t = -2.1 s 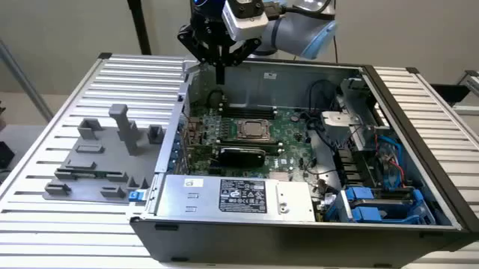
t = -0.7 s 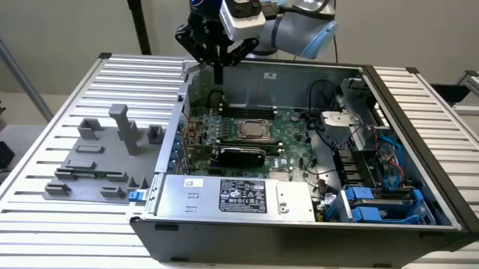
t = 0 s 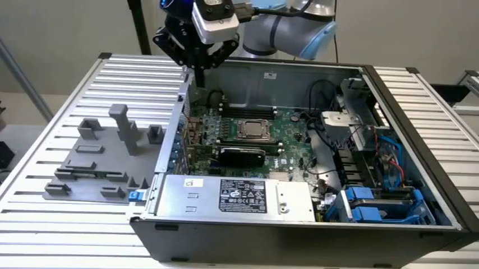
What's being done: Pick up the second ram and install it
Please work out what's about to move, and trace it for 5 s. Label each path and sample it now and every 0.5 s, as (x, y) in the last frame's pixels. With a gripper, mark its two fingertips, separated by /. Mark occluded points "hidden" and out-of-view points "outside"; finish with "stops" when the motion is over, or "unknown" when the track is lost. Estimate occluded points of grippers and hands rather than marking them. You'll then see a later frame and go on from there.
gripper: (200, 85)/(200, 85) (187, 86)/(187, 86) (174, 87)/(174, 87) (160, 88)/(160, 88) (146, 89)/(146, 89) (132, 91)/(132, 91) (117, 92)/(117, 92) (102, 94)/(102, 94) (87, 95)/(87, 95) (71, 99)/(71, 99) (60, 104)/(60, 104)

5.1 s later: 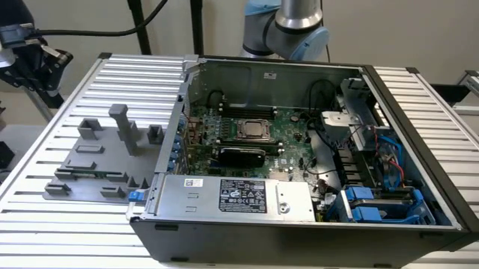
gripper: (58, 105)/(58, 105) (55, 108)/(55, 108) (55, 108)/(55, 108) (55, 108)/(55, 108) (54, 108)/(54, 108) (55, 108)/(55, 108) (57, 110)/(57, 110) (58, 113)/(58, 113) (59, 115)/(59, 115) (60, 117)/(60, 117) (61, 119)/(61, 119)

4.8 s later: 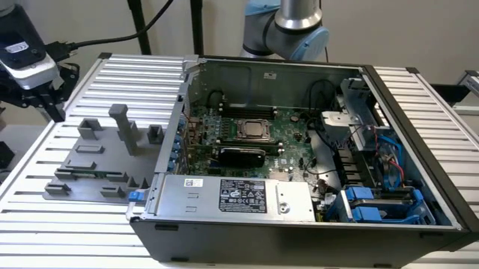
gripper: (61, 119)/(61, 119) (61, 120)/(61, 120) (62, 122)/(62, 122) (62, 124)/(62, 124) (63, 125)/(63, 125) (63, 127)/(63, 127) (64, 128)/(64, 128) (64, 129)/(64, 129) (64, 131)/(64, 131) stops

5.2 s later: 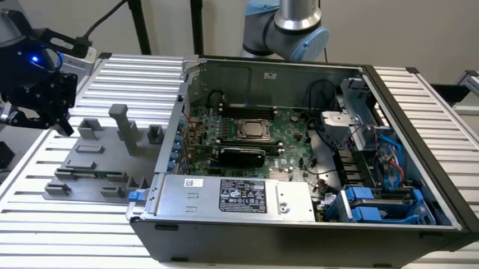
gripper: (67, 134)/(67, 134) (68, 135)/(68, 135) (70, 138)/(70, 138) (74, 141)/(74, 141) (85, 124)/(61, 159) (87, 127)/(64, 162) (89, 131)/(66, 165) (90, 134)/(68, 168) (92, 137)/(71, 171) (94, 140)/(73, 174) (95, 143)/(75, 177)

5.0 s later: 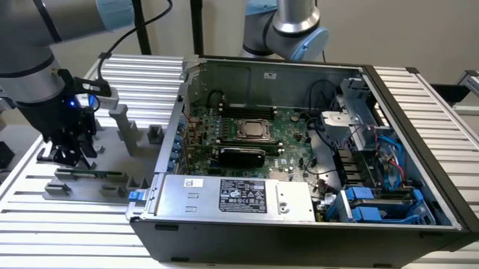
gripper: (95, 143)/(75, 177) (97, 145)/(77, 179) (98, 148)/(79, 182) (100, 151)/(81, 185) (101, 153)/(83, 187) (101, 155)/(83, 189) (101, 155)/(83, 189) (95, 175)/(95, 175) stops

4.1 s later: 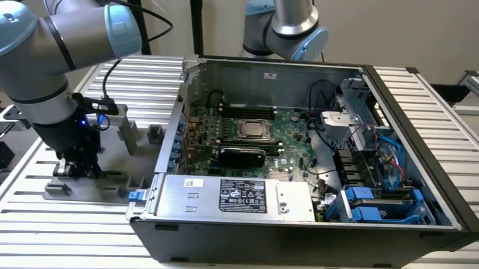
green RAM stick: (91, 173) (90, 173) (90, 172) (90, 172) (90, 171) (87, 167) (84, 162) (80, 155) (75, 148) (72, 140) (70, 132)
gripper: (95, 175)/(95, 175) (95, 176)/(95, 176) (95, 176)/(95, 176) (95, 175)/(95, 175) (94, 175)/(94, 175) (92, 171)/(92, 171) (88, 165)/(88, 165) (83, 158)/(83, 158) (79, 150)/(79, 150) (74, 142)/(74, 142) (74, 135)/(74, 135)

